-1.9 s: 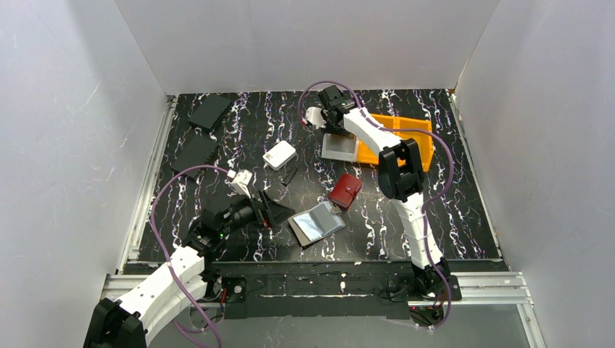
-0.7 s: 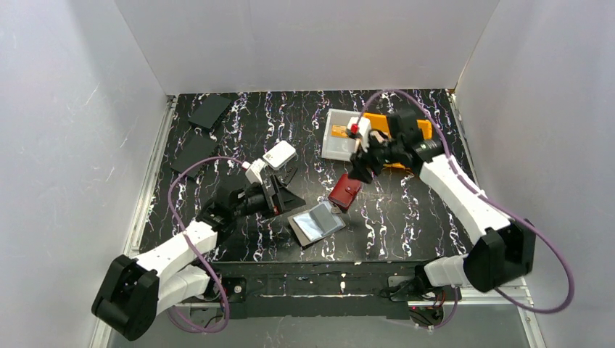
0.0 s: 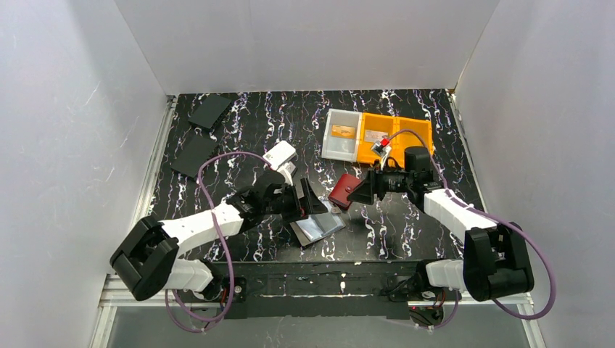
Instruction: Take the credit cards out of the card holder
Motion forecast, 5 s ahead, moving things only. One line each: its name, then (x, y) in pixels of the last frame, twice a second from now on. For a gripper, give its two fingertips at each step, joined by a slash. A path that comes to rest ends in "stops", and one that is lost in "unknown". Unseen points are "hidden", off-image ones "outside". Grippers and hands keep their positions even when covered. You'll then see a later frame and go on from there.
left gripper: (329, 211)/(310, 219) (324, 216)/(309, 223) (320, 220)/(309, 225) (317, 223)/(308, 227) (316, 224)/(307, 227) (315, 224)/(307, 228) (314, 224)/(307, 228) (316, 221)/(304, 227) (316, 212)/(302, 224) (316, 206)/(301, 221) (316, 206)/(301, 221)
right gripper: (347, 198)/(366, 204) (334, 211)/(349, 214) (333, 214)/(343, 216) (334, 214)/(342, 217) (333, 212)/(340, 215) (330, 215)/(337, 217) (329, 222)/(335, 223) (326, 226)/(333, 226) stops

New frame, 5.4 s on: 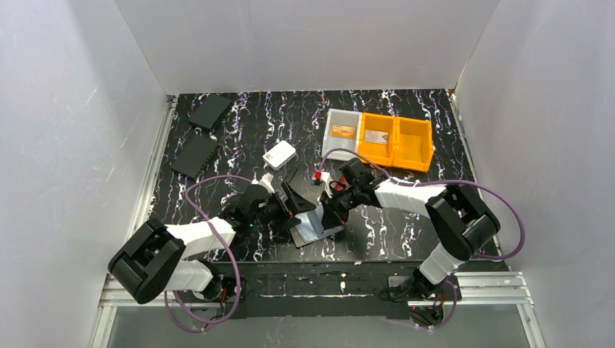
grey card holder: (315, 224) (315, 224) (315, 224) (315, 224) (315, 225) (316, 224) (316, 220) (315, 218) (315, 216) (315, 214) (316, 209)
black credit card: hidden hidden hidden hidden hidden (310, 224) (311, 221) (311, 217) (312, 215) (314, 212) (318, 207)
left gripper: (316, 207)/(301, 222) (316, 208)/(301, 223) (317, 209)/(302, 224) (315, 213)/(303, 223) (310, 217)/(304, 223) (308, 218)/(305, 221) (311, 215)/(307, 218) (310, 212)/(307, 215) (311, 210)/(307, 213) (313, 208)/(310, 211) (316, 203)/(312, 206)
right gripper: (324, 229)/(331, 228) (322, 229)/(329, 228) (320, 231)/(327, 229) (319, 233)/(326, 231) (320, 228)/(326, 227) (319, 220)/(325, 220) (319, 210)/(324, 212) (321, 208)/(326, 210) (321, 208)/(325, 210) (322, 205)/(327, 207) (324, 199)/(328, 201)

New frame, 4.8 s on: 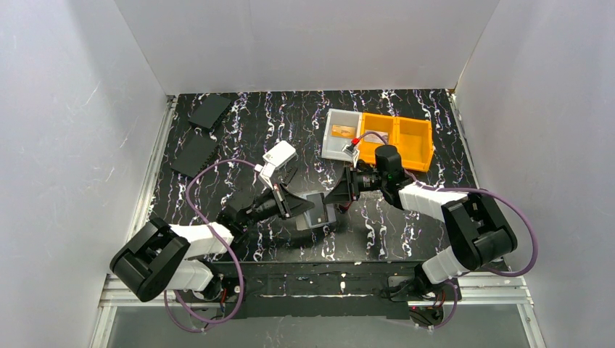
grey card holder: (314, 211) (319, 205) (321, 204) (320, 204) (318, 204) (313, 205) (312, 206) (311, 204) (311, 203) (310, 208) (301, 222)
left gripper: (315, 205)/(311, 208) (317, 200)/(313, 203) (317, 199)/(313, 202) (315, 199)/(311, 202) (312, 199)/(308, 202) (308, 199)/(305, 202) (309, 200)/(305, 203) (308, 198)/(304, 201) (306, 197)/(303, 200) (303, 202)/(299, 205) (295, 213)/(291, 215)

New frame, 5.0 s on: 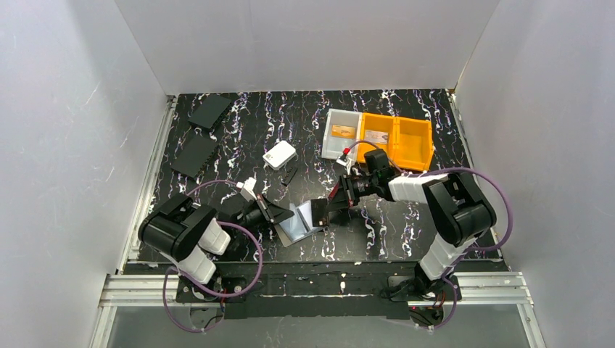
black credit card: (320, 212) (345, 185) (383, 143) hidden hidden hidden hidden hidden hidden (409, 138) (409, 139)
left gripper: (294, 213)/(290, 216) (291, 216)/(286, 219) (287, 217)/(281, 222) (285, 215)/(273, 226) (283, 213)/(269, 227) stops
right gripper: (326, 206)/(330, 209) (350, 181)/(354, 183) (391, 140)/(394, 141) (405, 135)/(409, 137) (405, 136)/(409, 138) (405, 138)/(408, 140) (405, 138)/(408, 140) (404, 138)/(409, 140) (401, 137)/(412, 139) (400, 136)/(413, 138) (398, 131)/(412, 133)

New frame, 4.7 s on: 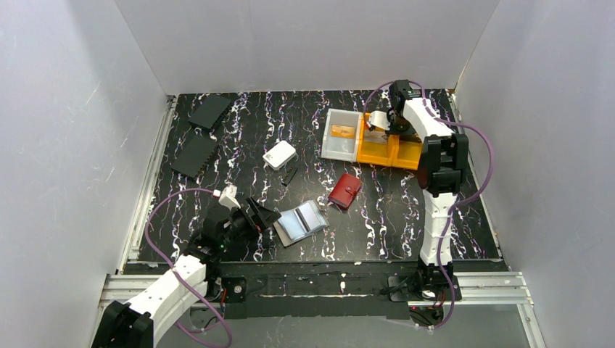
left gripper: (281, 214)/(267, 227) (281, 214)/(267, 227) (281, 212)/(267, 226) (286, 206)/(270, 219) (287, 209)/(271, 217) (285, 222)/(268, 227) (287, 220)/(271, 227) (290, 217)/(274, 226) (292, 214)/(278, 224) (303, 207)/(289, 218) (314, 210)/(302, 219)
right gripper: (400, 136)/(413, 137) (397, 129)/(412, 132) (397, 118)/(414, 123) (382, 145)/(402, 154) (365, 183)/(389, 194) (360, 199)/(386, 209) stops

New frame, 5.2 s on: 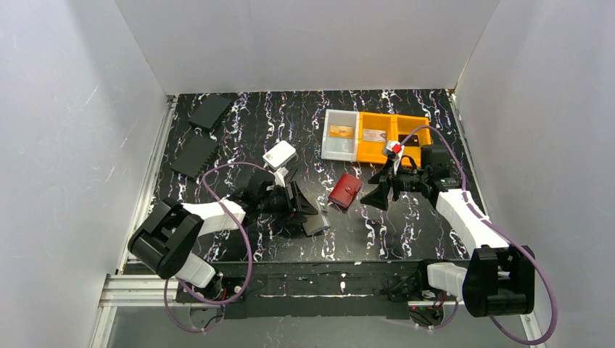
left gripper: (318, 212)/(307, 220) (317, 212)/(307, 219) (314, 212)/(307, 216) (313, 211)/(308, 214) (313, 211)/(308, 214) (310, 208)/(304, 212) (295, 188)/(279, 197) (276, 177)/(260, 189) (271, 178)/(253, 191) (269, 179)/(251, 194) (269, 181)/(252, 196)
right gripper: (360, 200)/(386, 210) (360, 201)/(386, 210) (360, 202)/(386, 210) (356, 204)/(382, 212) (341, 210)/(367, 218) (337, 210)/(362, 219) (375, 182)/(397, 195) (399, 158)/(416, 175) (406, 150)/(421, 168) stops

